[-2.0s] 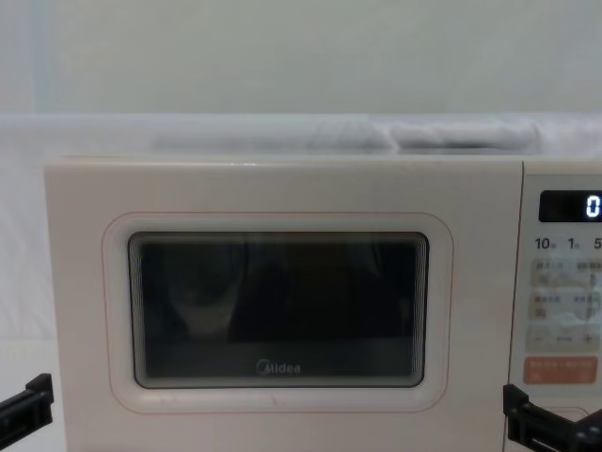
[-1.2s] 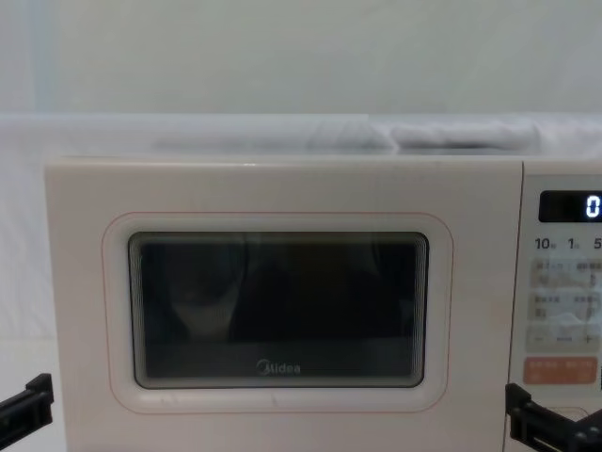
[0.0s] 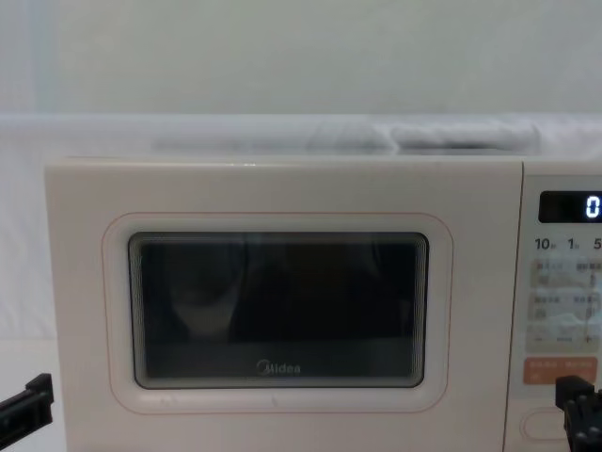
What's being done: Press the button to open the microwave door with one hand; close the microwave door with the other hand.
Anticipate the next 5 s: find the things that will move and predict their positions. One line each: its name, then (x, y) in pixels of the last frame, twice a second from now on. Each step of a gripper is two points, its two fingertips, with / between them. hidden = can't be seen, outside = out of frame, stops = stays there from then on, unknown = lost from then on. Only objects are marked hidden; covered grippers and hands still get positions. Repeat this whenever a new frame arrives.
right gripper: (563, 388)/(572, 386) (563, 388)/(572, 386) (563, 388)/(572, 386) (590, 390)/(599, 387) (600, 404)/(600, 402) (576, 423)/(584, 420) (565, 422)/(573, 420) (561, 425)/(569, 422) (549, 424)/(558, 421) (547, 422)/(556, 419) (540, 419)/(548, 416)

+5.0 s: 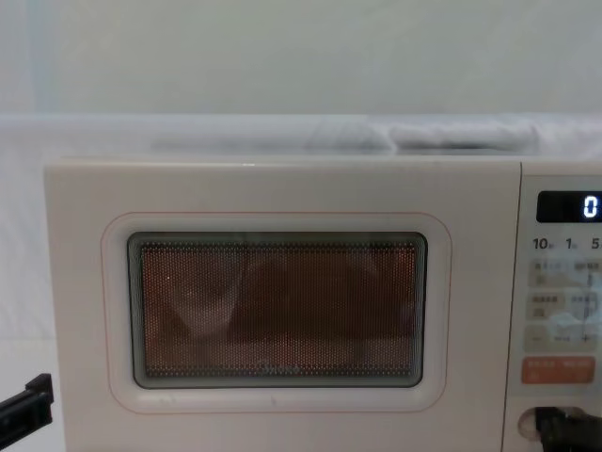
microwave door with window: (282, 308) (263, 320) (127, 318) (42, 312) stops
right gripper: (540, 419)/(548, 416) (541, 420)/(549, 417) (544, 420)/(552, 417) (553, 417)/(562, 414) (566, 412)/(575, 409) (579, 407)/(588, 404) outside outside outside outside outside

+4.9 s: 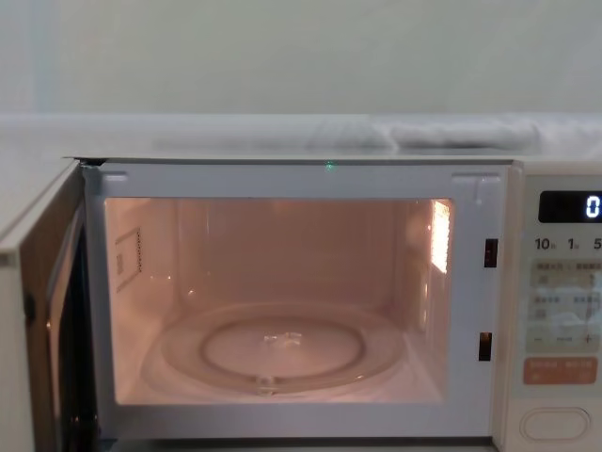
microwave door with window: (44, 312) (44, 312) (44, 312) (44, 312) (44, 312) (44, 312) (44, 312) (44, 312) (45, 312) (126, 321) (251, 322)
left gripper: outside outside outside outside outside outside outside outside outside (67, 234)/(57, 228) (127, 234)/(117, 227)

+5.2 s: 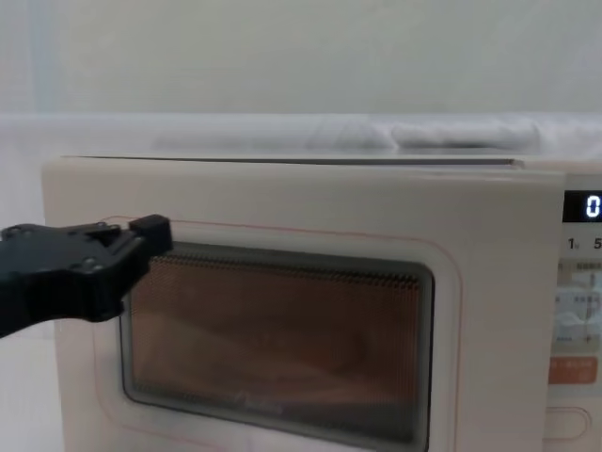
microwave door with window: (297, 318) (294, 315) (291, 312) (290, 311) (290, 311) (289, 310) (289, 310) (288, 309) (285, 308) stops
left gripper: (167, 234)/(157, 227) (236, 225)/(227, 219) (306, 216)/(297, 210) (369, 204)/(359, 199) (382, 194)/(373, 188) (380, 196)/(371, 190) (378, 200)/(368, 195) (378, 202)/(368, 197) (378, 202)/(369, 197) (394, 206)/(384, 201) (409, 217)/(399, 212)

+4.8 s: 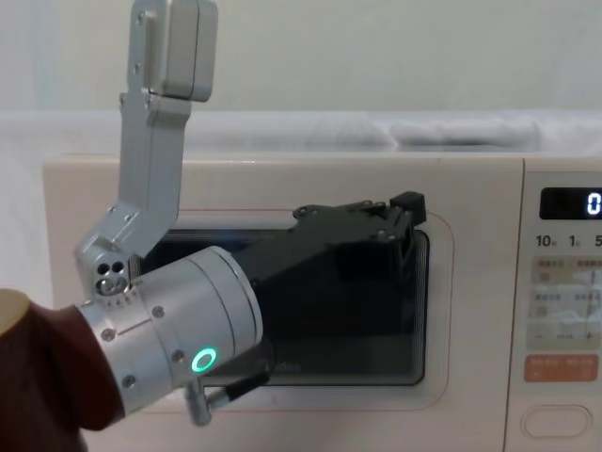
left gripper: (421, 208)/(412, 202) (390, 231)/(380, 225) (302, 244)/(291, 237) (150, 242)/(140, 236) outside outside outside outside outside outside outside

